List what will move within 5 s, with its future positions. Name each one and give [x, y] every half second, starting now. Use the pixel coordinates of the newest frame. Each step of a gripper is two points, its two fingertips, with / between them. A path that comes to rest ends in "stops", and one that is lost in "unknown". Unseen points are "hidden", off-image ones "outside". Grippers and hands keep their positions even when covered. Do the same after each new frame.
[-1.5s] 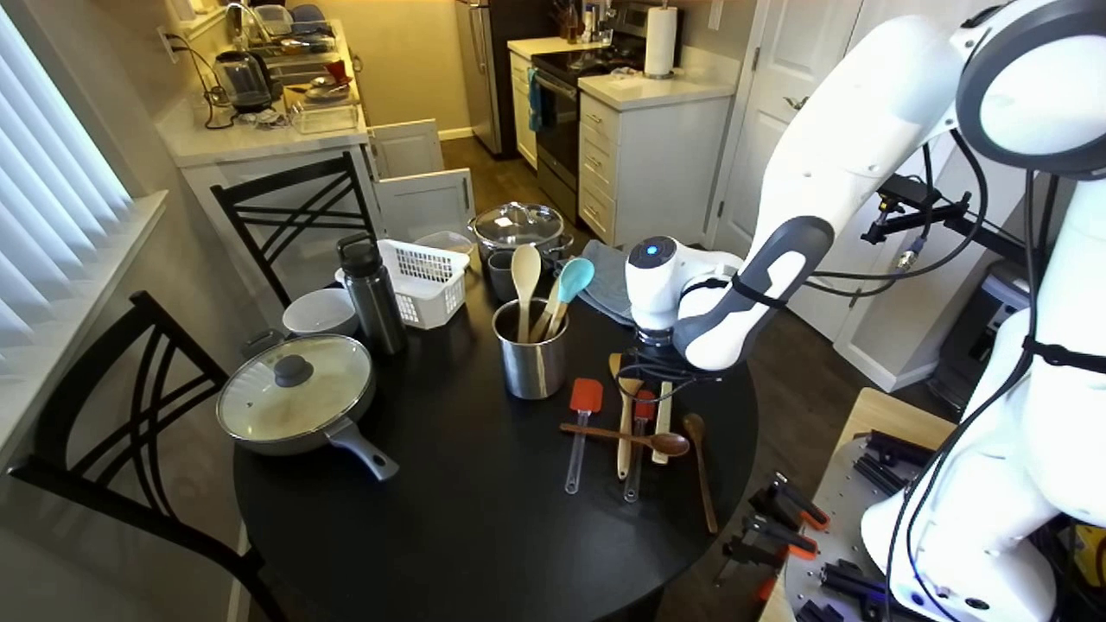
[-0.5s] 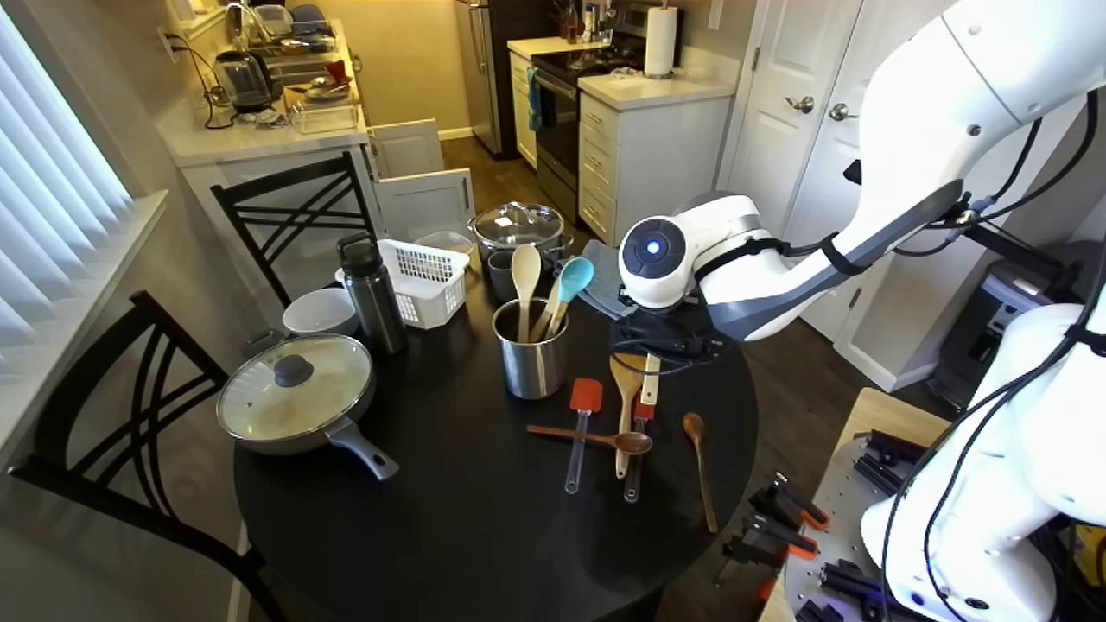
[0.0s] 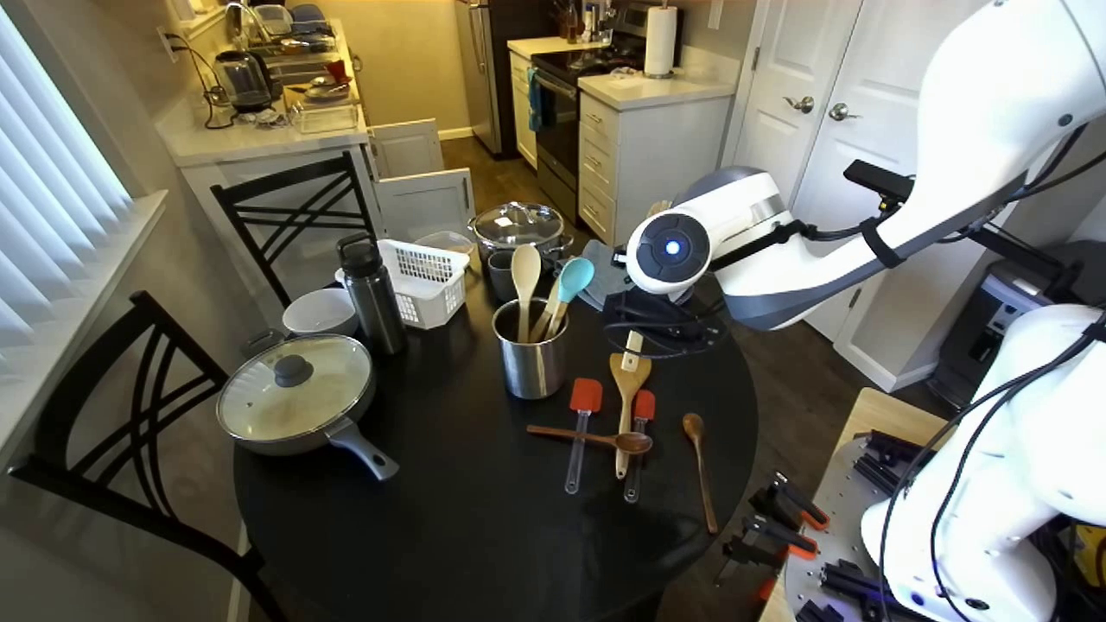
light wooden fork spatula: [645, 283] [611, 265] [577, 247] [546, 230] hidden hidden [541, 313] stops
gripper: [657, 269]/[644, 266] [611, 221]/[596, 216] [564, 189]/[548, 186] [550, 215]/[536, 213] [554, 245]/[527, 242] [564, 266]/[516, 260] [597, 327]/[549, 322] [655, 388]/[607, 381] [666, 410]/[620, 401] [660, 409]/[616, 400] [650, 414]/[626, 409]

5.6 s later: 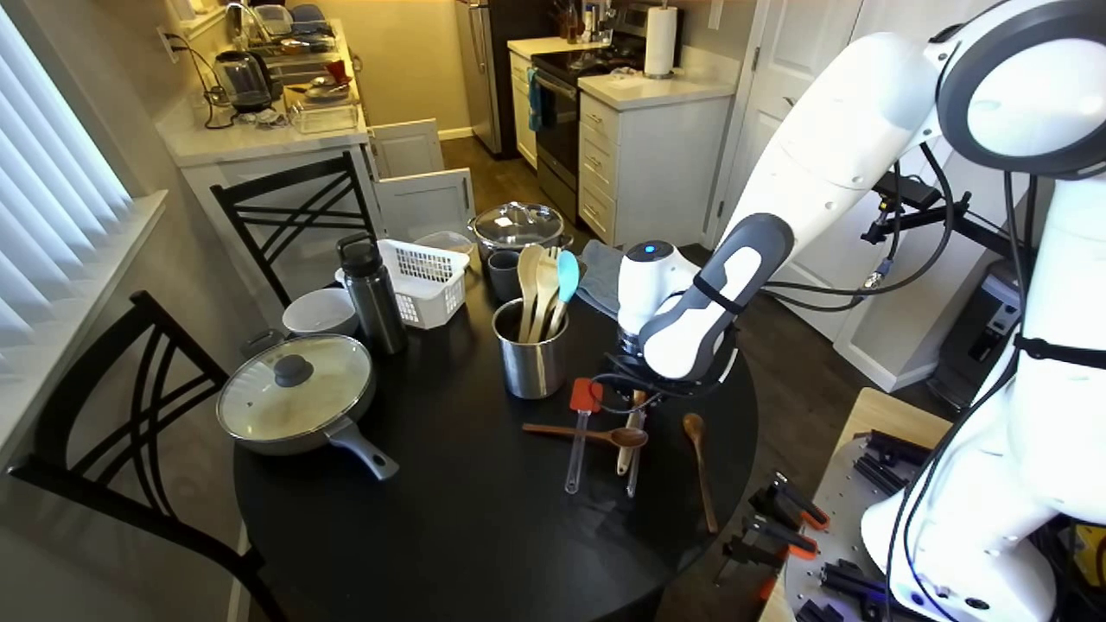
wide wooden turner: [636, 406] [626, 386] [624, 368] [626, 337] [626, 293] [620, 258] [601, 217] [577, 176] [560, 190] [543, 230] [524, 278]
small red spatula with clear handle: [636, 441] [628, 422] [629, 406] [632, 375] [629, 338] [618, 317] [592, 290] [563, 249] [546, 263] [537, 289] hidden
dark brown wooden spoon: [589, 434] [578, 421] [559, 422] [543, 434] stops
gripper: [647, 409]/[633, 406] [641, 398]/[626, 395] [633, 372]/[618, 370] [638, 330]/[624, 328] [636, 290]/[621, 288] [631, 281]/[615, 278] [605, 243]/[588, 240] [580, 194]/[563, 189] [559, 210]/[543, 205] [545, 238]/[530, 235] [554, 250]/[524, 245]

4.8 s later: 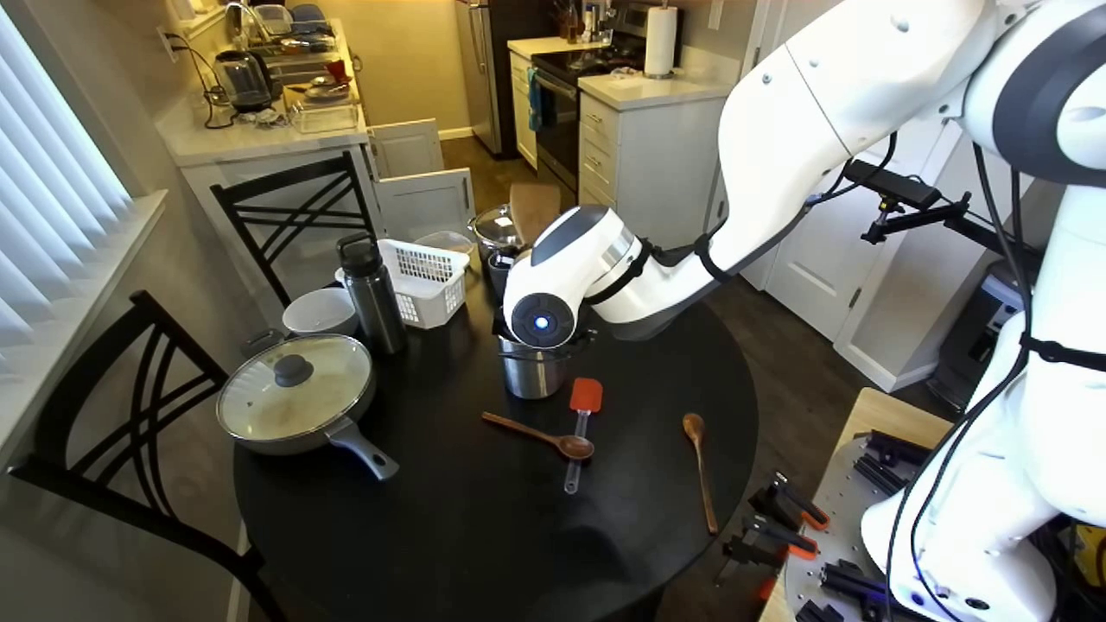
wide wooden turner: [534, 256] [512, 307] stops
large red spatula with clear handle: [581, 432] [581, 432] [581, 432] [581, 432] [581, 432] [581, 432] [581, 432] [581, 432] [581, 432] [586, 429] [611, 414]
gripper: [548, 250]/[527, 247] [568, 249]/[525, 242] [575, 294]/[524, 288] [616, 366]/[567, 361] [639, 427]/[592, 422] [611, 402]/[565, 394] [618, 403]/[572, 397] [615, 409]/[571, 403] [605, 423]/[570, 418] [595, 419]/[579, 416] [616, 414]/[611, 413]

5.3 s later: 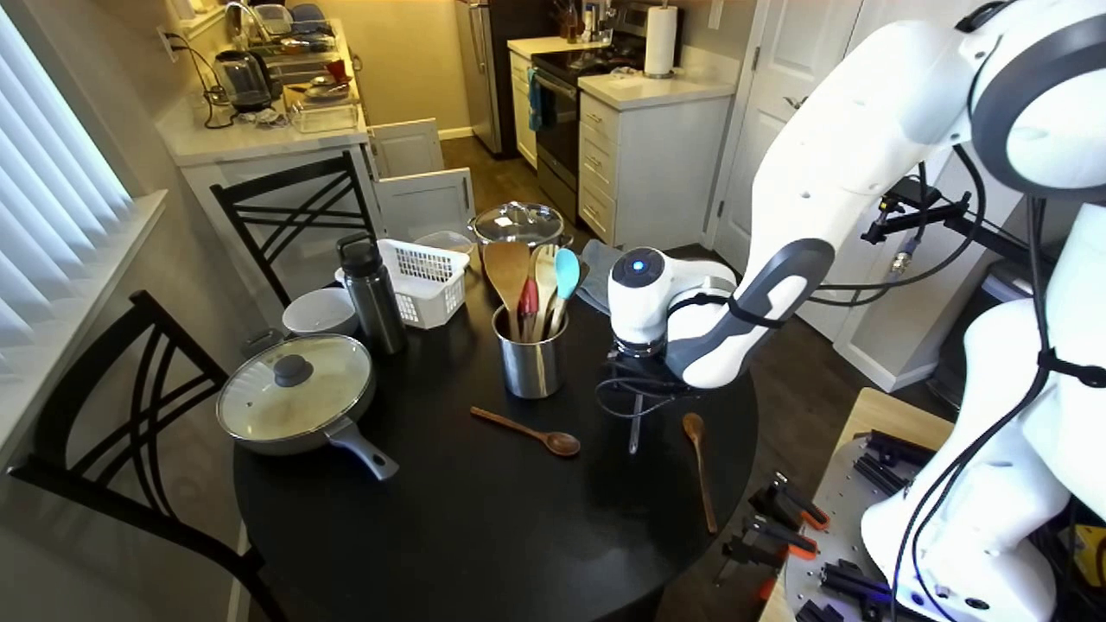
large red spatula with clear handle: [639, 396] [639, 363] [627, 311] [599, 268] [570, 225] [561, 249] [553, 270] hidden hidden hidden [550, 335]
gripper: [645, 381]/[640, 380] [644, 339]/[639, 338] [629, 287]/[623, 286] [603, 247]/[598, 246] [581, 211]/[576, 211] [570, 222]/[565, 222] [563, 232]/[558, 232] [564, 251]/[551, 250] [573, 262]/[537, 256] [583, 307]/[531, 300] [630, 377]/[578, 371]

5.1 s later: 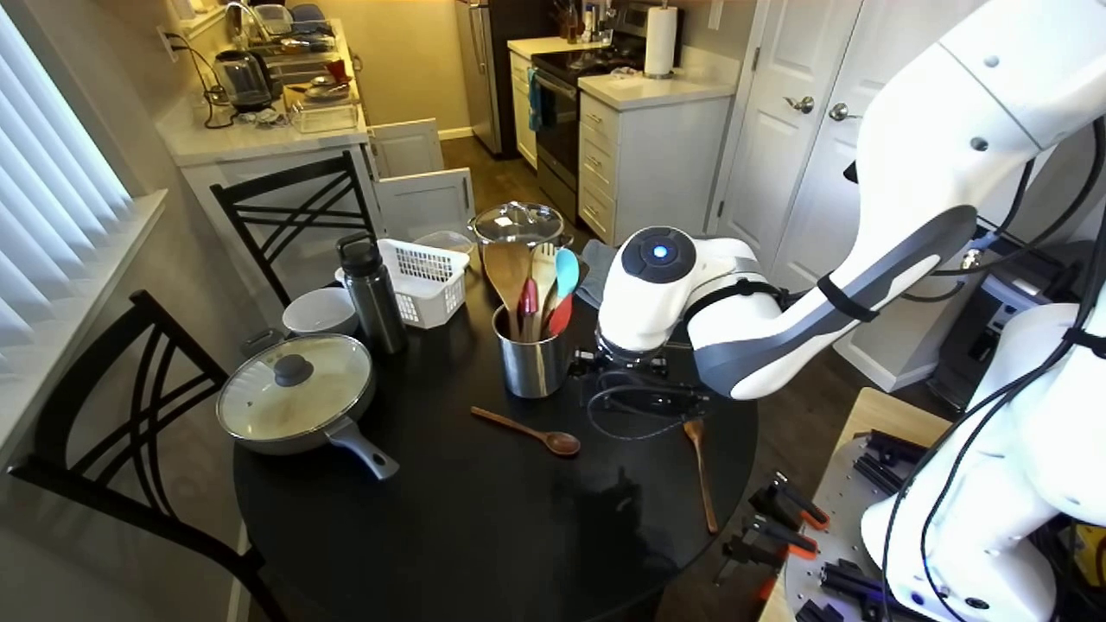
slim brown wooden spoon: [702, 468] [702, 468] [702, 468] [702, 468] [701, 468] [699, 470] [691, 476] [683, 482] [677, 477] [672, 467] [666, 457]
gripper: [636, 385]/[584, 379] [680, 423]/[628, 421] [717, 434]/[663, 439] [722, 421]/[672, 426] [711, 437]/[664, 439] [698, 434]/[652, 434] [668, 439]/[624, 436] [659, 469]/[617, 477] [662, 467]/[630, 488] [649, 457]/[629, 479] [640, 442]/[633, 450]

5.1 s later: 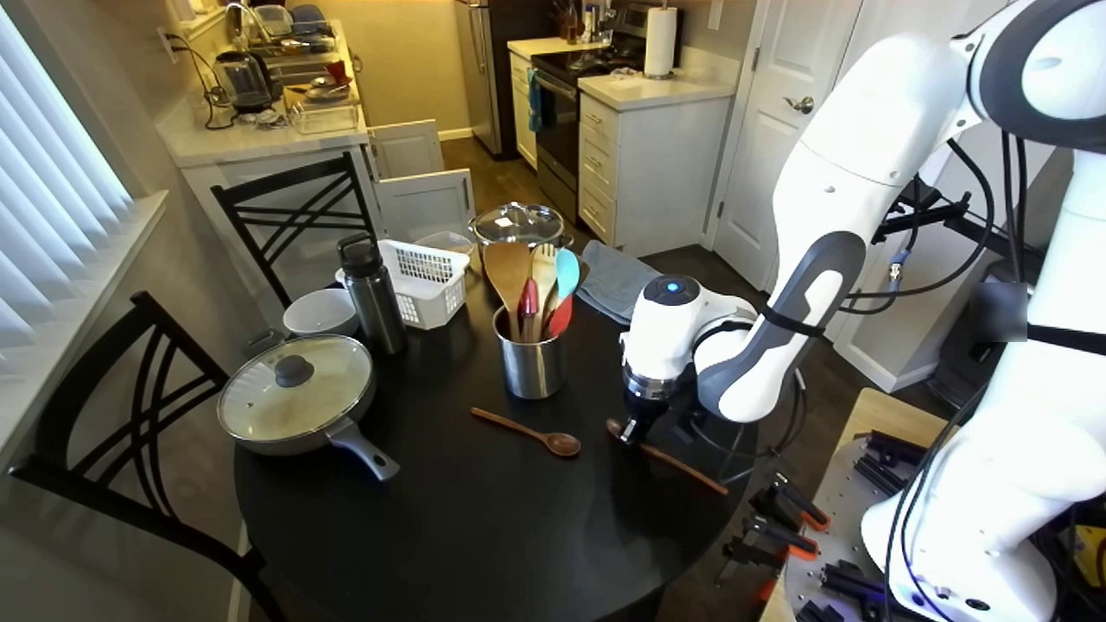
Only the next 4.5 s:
slim brown wooden spoon: [665, 456] [649, 435] [608, 373] [579, 331] [549, 289] [525, 256] hidden hidden hidden hidden
gripper: [638, 440]/[633, 447] [626, 419]/[623, 423] [592, 352]/[588, 355] [570, 276]/[565, 277] [550, 214]/[545, 214] [514, 218]/[508, 219] [510, 222]/[495, 224] [536, 215]/[499, 222] [543, 221]/[495, 228] [542, 229]/[491, 231]

